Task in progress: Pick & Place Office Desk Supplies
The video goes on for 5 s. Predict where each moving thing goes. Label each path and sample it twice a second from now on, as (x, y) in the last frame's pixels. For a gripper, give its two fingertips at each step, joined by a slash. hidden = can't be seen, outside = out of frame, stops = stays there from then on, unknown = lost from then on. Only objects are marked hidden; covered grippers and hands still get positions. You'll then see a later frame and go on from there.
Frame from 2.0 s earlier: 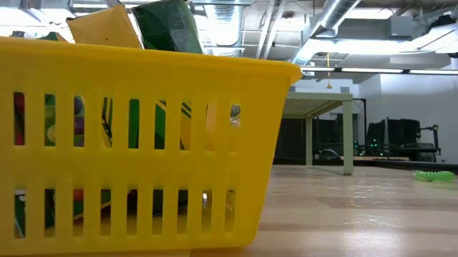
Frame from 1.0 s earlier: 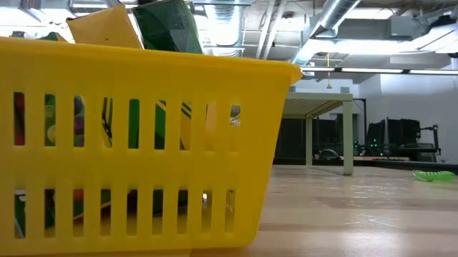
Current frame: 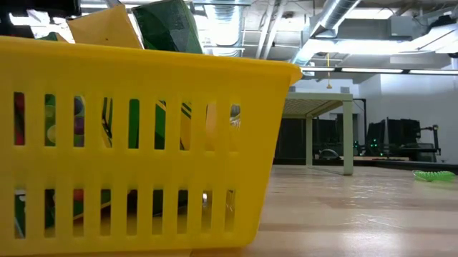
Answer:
left gripper: (36, 86)/(68, 86) (82, 93)/(111, 93) (90, 95)/(111, 95) (98, 98)/(111, 98) (96, 92)/(103, 92) (54, 53)/(62, 53) (27, 25)/(38, 25) (56, 40)/(77, 40) (114, 46)/(141, 46) (137, 75)/(163, 75) (145, 90)/(167, 90)

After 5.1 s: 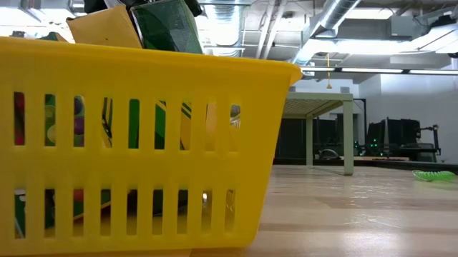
left gripper: (147, 91)/(168, 91) (157, 96)/(165, 96) (167, 58)/(175, 58) (185, 11)/(193, 11) outside outside (14, 89)/(43, 89) outside outside outside outside

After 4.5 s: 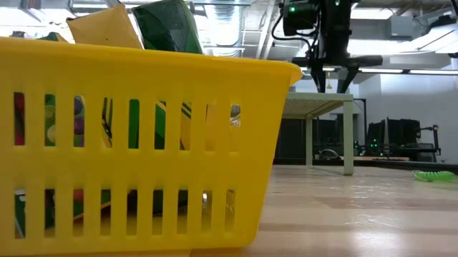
right gripper: (322, 95)/(339, 95) (323, 97)/(333, 97) (320, 92)/(325, 92) (308, 69)/(312, 69) outside outside outside outside outside outside outside

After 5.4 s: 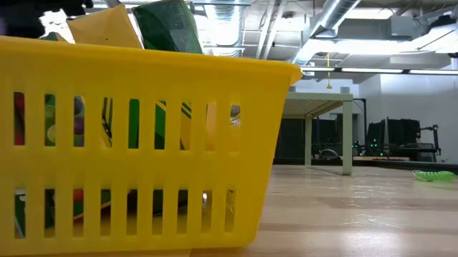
left gripper: (39, 82)/(47, 82) (47, 96)/(72, 96) (103, 61)/(128, 61) (123, 39)/(148, 39) outside outside outside outside outside outside outside
right gripper: outside outside outside (448, 115)/(451, 116) (442, 150)/(443, 149) (438, 179)/(437, 176) (439, 183)/(438, 180) outside outside outside outside

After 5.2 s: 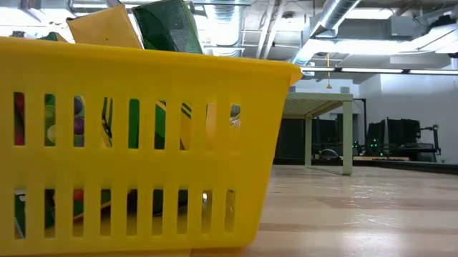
left gripper: outside outside outside outside outside outside (31, 22)/(45, 21) (68, 25)/(94, 21) (95, 48)/(124, 47) (62, 77)/(89, 77) (14, 107)/(39, 107)

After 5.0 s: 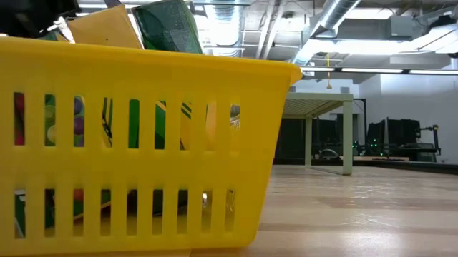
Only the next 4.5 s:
red plastic basket: hidden hidden hidden hidden hidden (170, 11) (210, 33) (211, 66) (220, 74) hidden
left gripper: (14, 107)/(39, 107) outside outside outside outside (129, 11)/(135, 11) (175, 29)/(180, 29) (179, 64)/(184, 64) (188, 77)/(193, 77) (192, 89)/(199, 89)

